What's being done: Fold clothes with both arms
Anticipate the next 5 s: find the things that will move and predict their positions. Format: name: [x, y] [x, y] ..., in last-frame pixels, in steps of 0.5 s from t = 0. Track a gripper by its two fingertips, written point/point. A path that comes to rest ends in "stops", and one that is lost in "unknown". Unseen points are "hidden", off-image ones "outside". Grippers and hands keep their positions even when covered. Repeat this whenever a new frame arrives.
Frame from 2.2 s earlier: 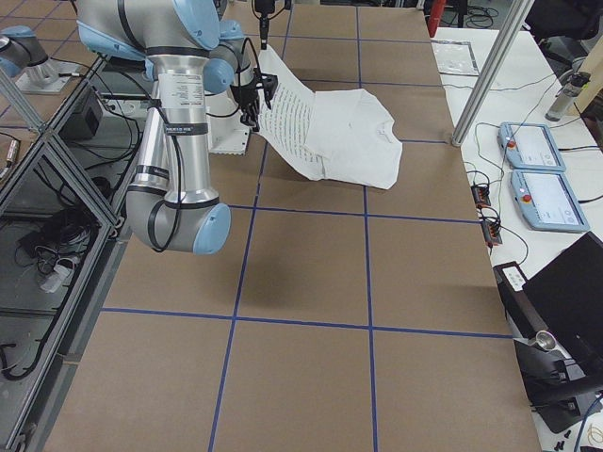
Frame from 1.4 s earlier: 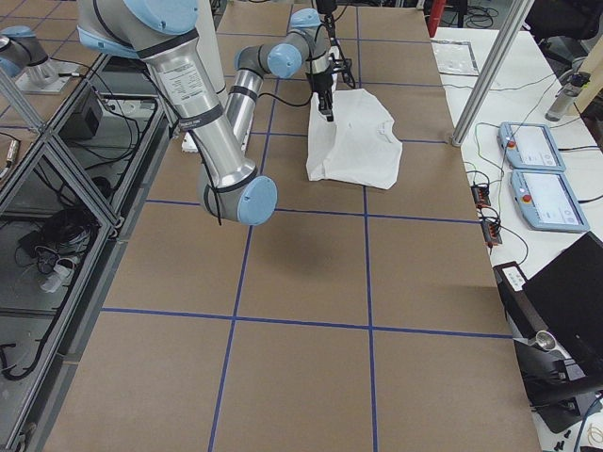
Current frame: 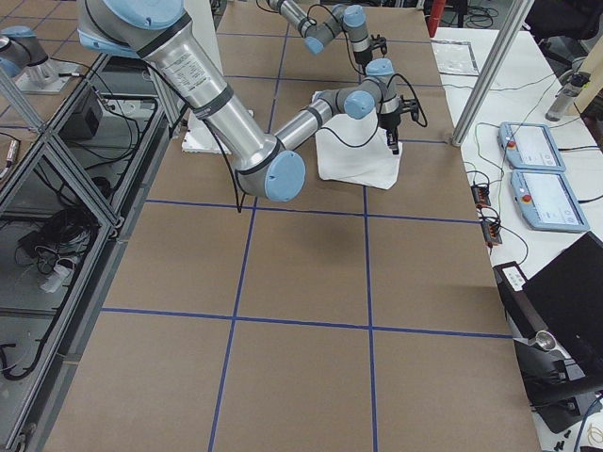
white T-shirt: [356, 138] [356, 138] [356, 138] [356, 138] [356, 138] [356, 138] [356, 138] [356, 138] [355, 135] [353, 133] [361, 115]
robot's left gripper: [370, 85]/[370, 86] [370, 87]/[370, 88] [367, 80]/[368, 88] [344, 71]/[344, 79] [317, 82]/[318, 90] [312, 90]/[313, 98] [312, 94]/[313, 101] [314, 99]/[315, 105] [317, 100]/[317, 100] [328, 88]/[329, 88] [362, 69]/[362, 69]
robot's right gripper: [396, 153]/[396, 153] [395, 158]/[395, 158] [394, 152]/[394, 162] [389, 143]/[390, 158] [388, 143]/[389, 159] [388, 142]/[389, 158] [387, 141]/[389, 157] [387, 139]/[388, 155] [386, 138]/[387, 154] stops

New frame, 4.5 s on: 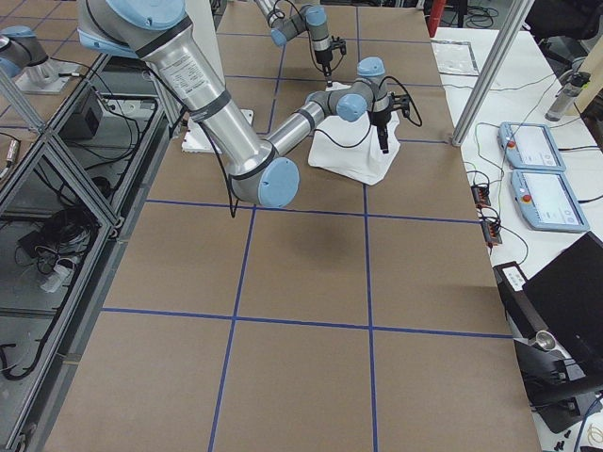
white T-shirt: [353, 133] [361, 114] [367, 110] [374, 108] [380, 107] stops
robot's left gripper: [330, 87]/[331, 87] [365, 68]/[365, 68] [399, 66]/[399, 66] [403, 59]/[403, 66] [396, 52]/[395, 62] stops
robot's right gripper: [384, 137]/[386, 153] [383, 136]/[384, 152] [382, 133]/[383, 149] [383, 125]/[382, 140] [384, 118]/[384, 132] [379, 123]/[380, 136] [378, 129]/[379, 138] [378, 130]/[378, 138] stops

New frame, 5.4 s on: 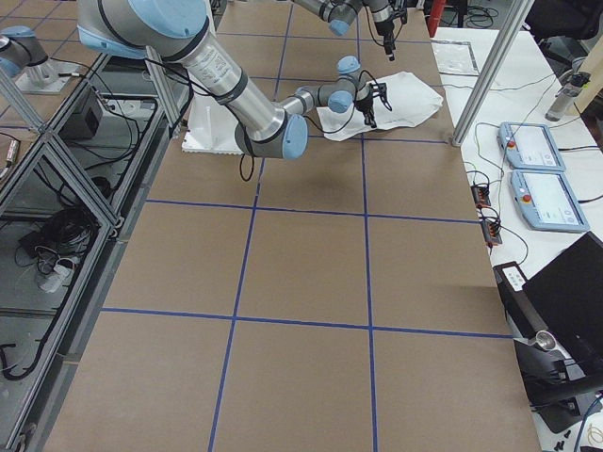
white T-shirt: [379, 105] [369, 113] [360, 124] [350, 135] [344, 141] stops
robot's right gripper: [373, 127]/[373, 127] [349, 130]/[349, 131] [334, 148]/[334, 149] [322, 159]/[322, 160] [332, 143]/[331, 153] [361, 135]/[361, 147] [378, 146]/[379, 154] [380, 151]/[381, 158] [381, 153]/[380, 161] stops

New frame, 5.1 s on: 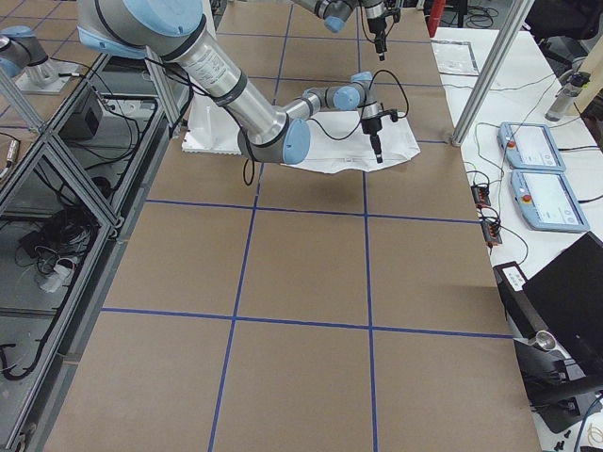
robot's left gripper: [384, 53]/[382, 61] [384, 53]/[382, 61] [384, 53]/[382, 61] [384, 53]/[382, 61] [384, 53]/[382, 61] [384, 53]/[382, 61] [384, 53]/[382, 61] [384, 53]/[382, 61] [383, 51]/[380, 59] [365, 55]/[365, 60] [326, 72]/[329, 75]
robot's right gripper: [378, 157]/[380, 163] [380, 168]/[386, 171] [379, 165]/[386, 169] [360, 142]/[363, 150] [340, 142]/[341, 150] [337, 149]/[338, 155] [334, 154]/[335, 160] [319, 169]/[321, 174] [316, 166]/[318, 172] [314, 142]/[315, 156] [311, 143]/[308, 162]

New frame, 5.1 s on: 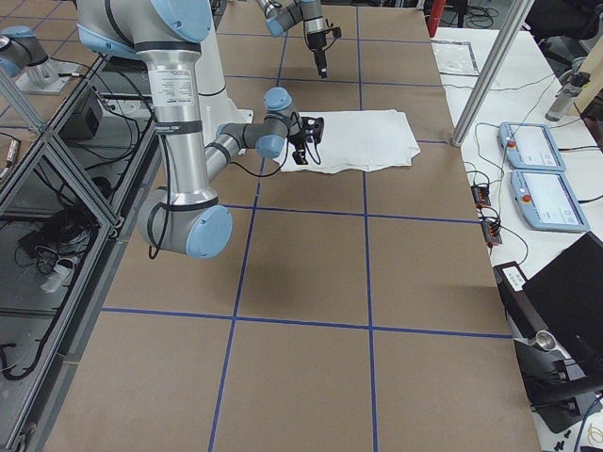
robot's left gripper: [321, 77]/[324, 79] [301, 97]/[306, 96] [288, 109]/[292, 109] [285, 111]/[289, 112] [286, 115]/[290, 116] stops
robot's right gripper: [311, 143]/[306, 163] [310, 143]/[305, 163] [310, 143]/[305, 163] [310, 143]/[305, 163] [310, 143]/[305, 163] [310, 143]/[304, 163] [309, 143]/[303, 164] [300, 147]/[288, 165] [290, 143]/[274, 156] stops

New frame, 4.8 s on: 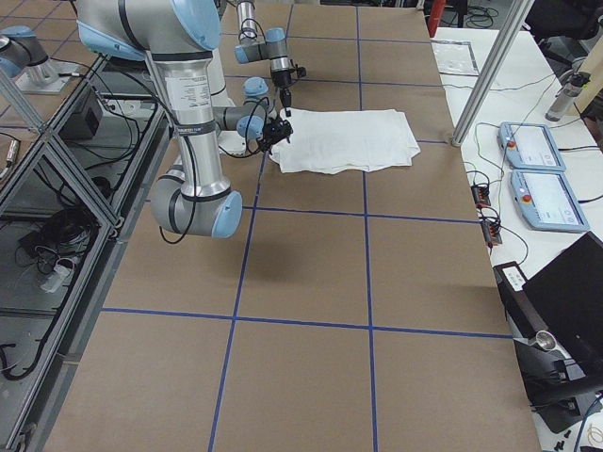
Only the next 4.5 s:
robot's right gripper: [288, 143]/[272, 154] [288, 144]/[272, 155] [287, 145]/[271, 155] [285, 146]/[271, 154] [284, 146]/[270, 154] [282, 147]/[268, 156] [282, 148]/[268, 156] [280, 151]/[275, 154] [280, 149]/[279, 150] [273, 135]/[272, 136]

